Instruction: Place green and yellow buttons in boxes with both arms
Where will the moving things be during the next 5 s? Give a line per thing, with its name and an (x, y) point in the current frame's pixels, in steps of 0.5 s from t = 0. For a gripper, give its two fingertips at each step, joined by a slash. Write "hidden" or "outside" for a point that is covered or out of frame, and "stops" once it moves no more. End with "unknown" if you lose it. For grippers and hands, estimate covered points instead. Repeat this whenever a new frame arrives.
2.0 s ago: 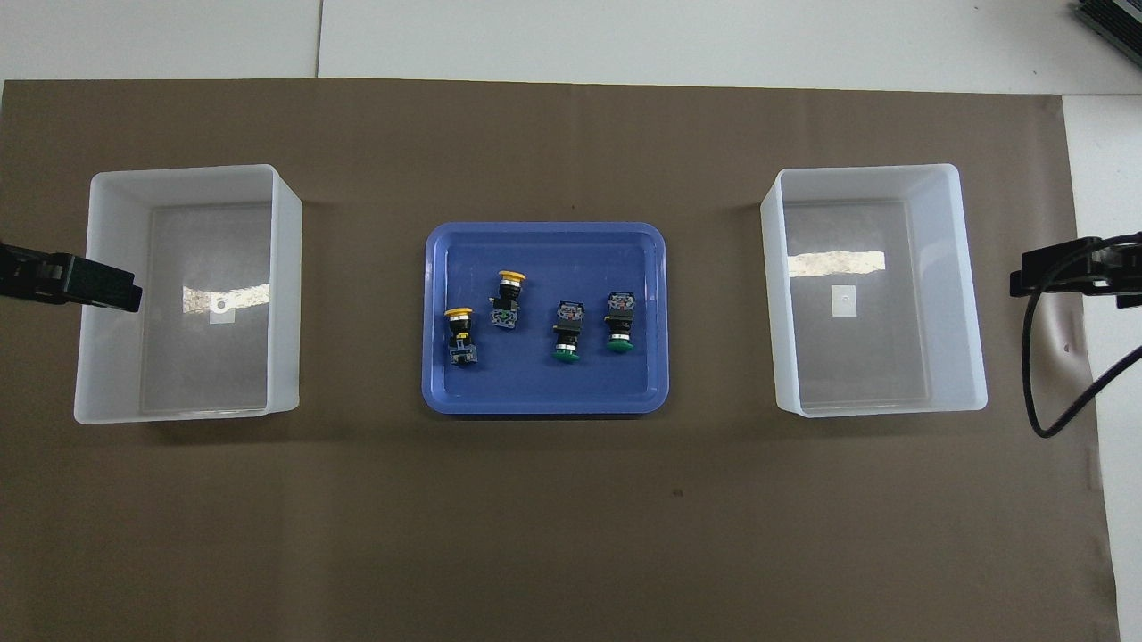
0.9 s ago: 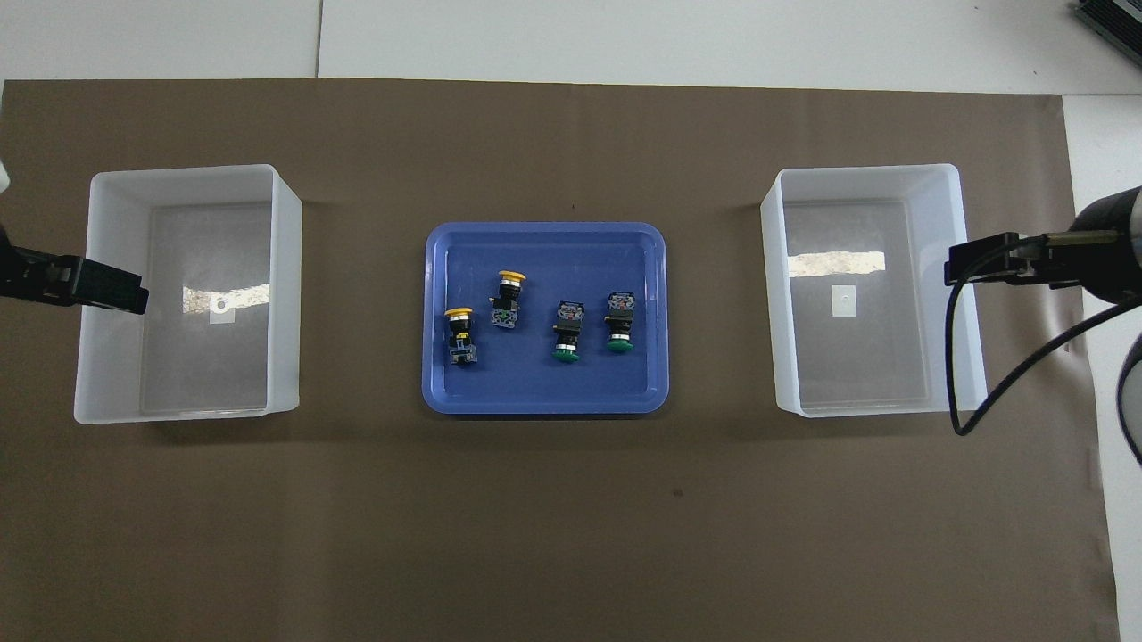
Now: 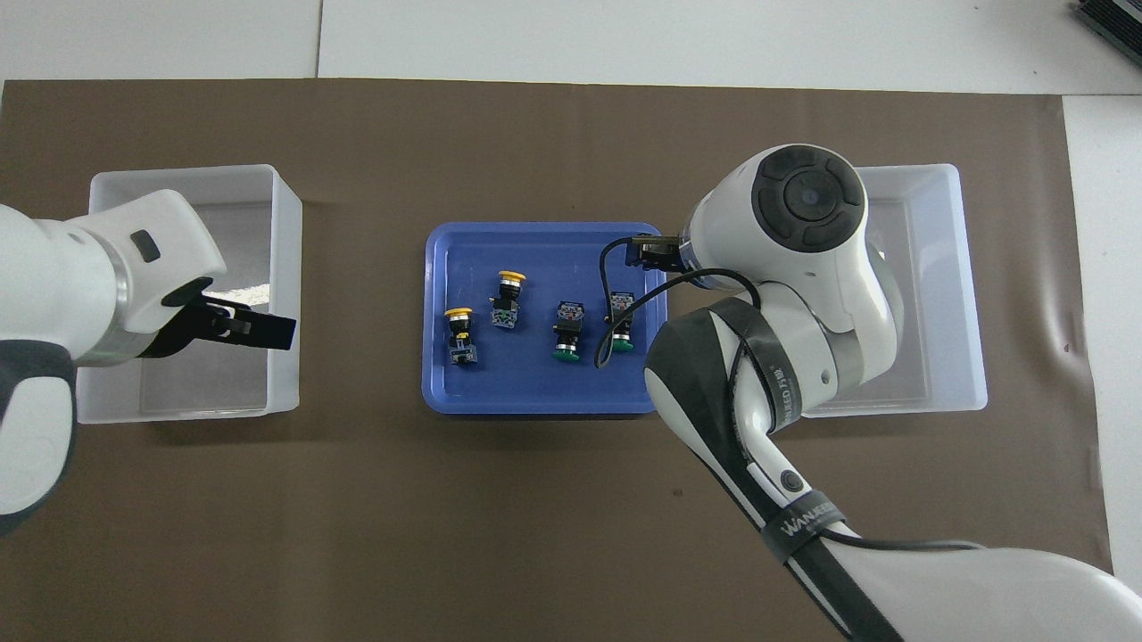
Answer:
yellow push button: (460, 335) (460, 335) hidden hidden (475, 325) (409, 288) (281, 248) (186, 251) (186, 264) (197, 259) (198, 255)
green push button: (619, 321) (619, 321) (619, 321) (619, 321) (707, 275) (828, 260) (875, 261) (867, 262) hidden (867, 262) (867, 262)
robot's left gripper: (285, 329)/(198, 310) (431, 358)/(357, 349) (483, 357)/(419, 351) (496, 353)/(437, 351) (482, 347)/(460, 348) (447, 311)/(423, 313) (296, 256)/(271, 259) (192, 272)/(167, 271) (199, 284)/(175, 282) (207, 278)/(184, 276) (187, 246)/(116, 241)
robot's right gripper: (722, 269)/(651, 261) (672, 304)/(607, 301) (649, 315)/(603, 314) (638, 314)/(610, 314) (708, 264)/(676, 261) (869, 245)/(836, 246) (880, 251)/(851, 254) (890, 251)/(846, 256) (881, 238)/(812, 244) (712, 277)/(645, 269) (648, 301)/(583, 289)

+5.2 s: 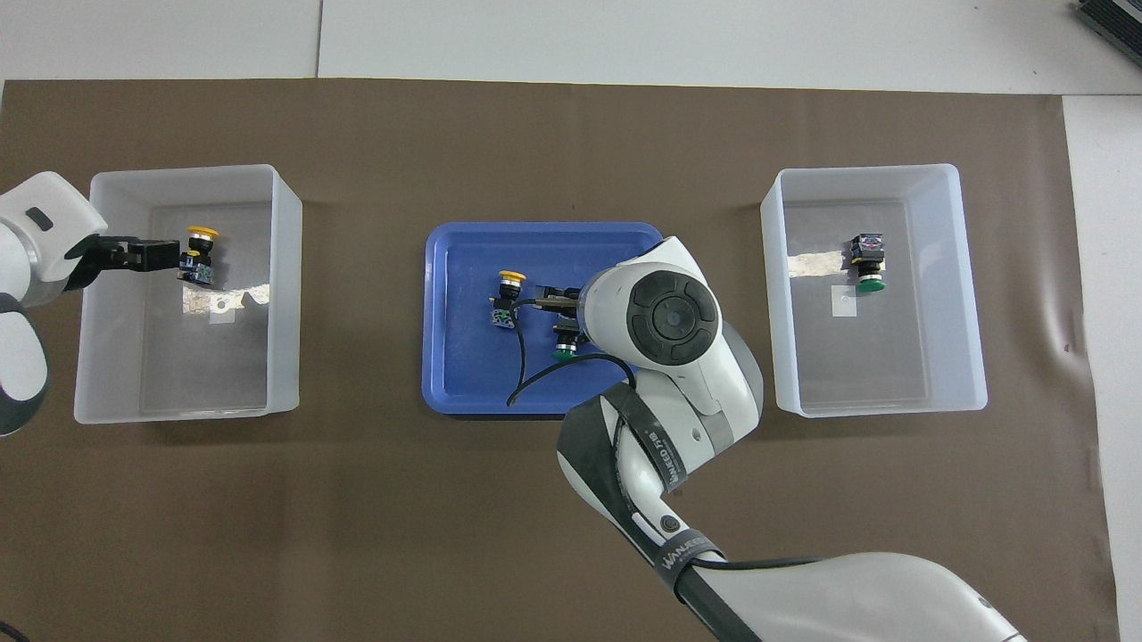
yellow push button: (507, 300) (507, 300) (507, 300) (507, 300) (507, 300) hidden hidden (412, 228) (317, 214) (203, 219) (189, 248)
green push button: (567, 332) (567, 332) (620, 302) (708, 274) (834, 262) (838, 296) (831, 301) stops
robot's left gripper: (170, 246)/(93, 240) (192, 227)/(110, 225) (245, 235)/(163, 228) (365, 240)/(289, 232) (473, 283)/(404, 273) (524, 307)/(463, 298) (532, 307)/(485, 306) (506, 271)/(478, 275) (310, 196)/(278, 207) (207, 225)/(173, 232) (192, 251)/(159, 255)
robot's right gripper: (625, 308)/(561, 298) (601, 321)/(551, 318) (593, 323)/(565, 322) (737, 246)/(704, 245) (852, 253)/(820, 257) (851, 288)/(823, 292) (889, 268)/(824, 274) (974, 257)/(890, 257) (1100, 293)/(1001, 285) outside/(1046, 290) (1118, 304)/(1017, 291)

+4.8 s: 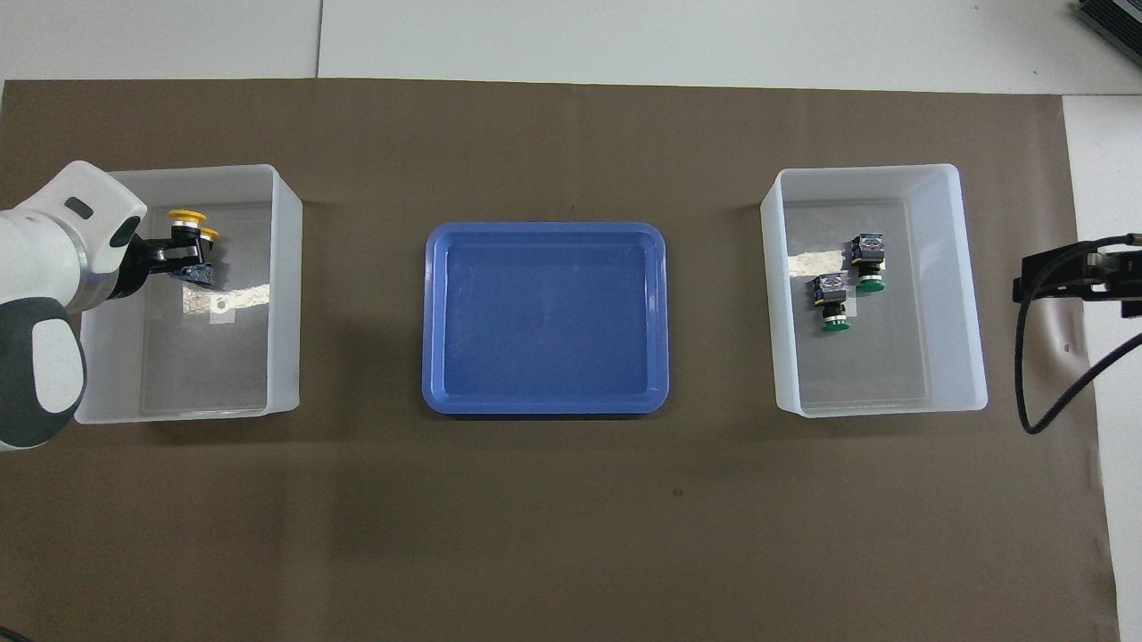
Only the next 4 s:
yellow push button: (187, 244) (194, 252) (223, 261) (239, 268) stops
robot's left gripper: (201, 251)/(168, 255) (210, 259)/(179, 263) (240, 265)/(211, 269) (258, 258)/(201, 268) (249, 257)/(176, 259) (221, 285)/(131, 280) (161, 252)/(56, 246) (166, 285)/(63, 280) (164, 287)/(60, 281)
robot's right gripper: (1124, 303)/(1022, 290) (1114, 305)/(1013, 292) (1100, 306)/(999, 294) stops

